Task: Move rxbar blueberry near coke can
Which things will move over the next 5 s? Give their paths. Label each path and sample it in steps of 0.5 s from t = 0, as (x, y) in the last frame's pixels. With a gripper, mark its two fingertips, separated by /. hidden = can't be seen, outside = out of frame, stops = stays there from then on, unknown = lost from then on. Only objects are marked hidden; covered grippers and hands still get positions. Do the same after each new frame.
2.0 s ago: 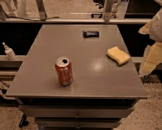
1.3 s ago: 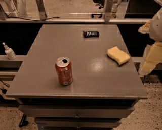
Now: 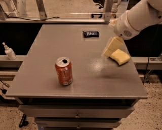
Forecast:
robot gripper with yellow fingers: (103, 56)/(109, 25) (100, 54)/(109, 26) (97, 50)/(108, 26) (92, 46)/(105, 26) (87, 41)/(101, 24) (86, 41)/(99, 25) (86, 41)/(98, 26) (88, 37)/(95, 29) (92, 33)/(95, 30) stops

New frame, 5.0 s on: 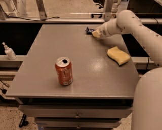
dark blue rxbar snack bar: (93, 32) (94, 32) (95, 33) (95, 33) (95, 34) (95, 36) (93, 40) (88, 48) (86, 55) (86, 61) (85, 67)
robot gripper with yellow fingers: (92, 33)/(95, 30) (94, 32)/(95, 30) (95, 32)/(95, 29) (97, 32)/(95, 29) (97, 32)/(96, 29) (97, 34)/(96, 31) (95, 38)/(94, 35) (91, 46)/(89, 44) (89, 53)/(88, 51) (89, 59)/(87, 57) (88, 66)/(87, 63)

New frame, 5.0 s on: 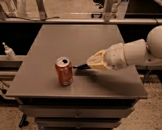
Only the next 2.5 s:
dark blue rxbar snack bar: (85, 67) (85, 70) (84, 71) (84, 74) stops
robot gripper with yellow fingers: (88, 66)/(87, 63) (88, 68)/(86, 65) (87, 70)/(86, 68) (88, 81)/(89, 57) (91, 83)/(94, 49) (94, 80)/(97, 45)

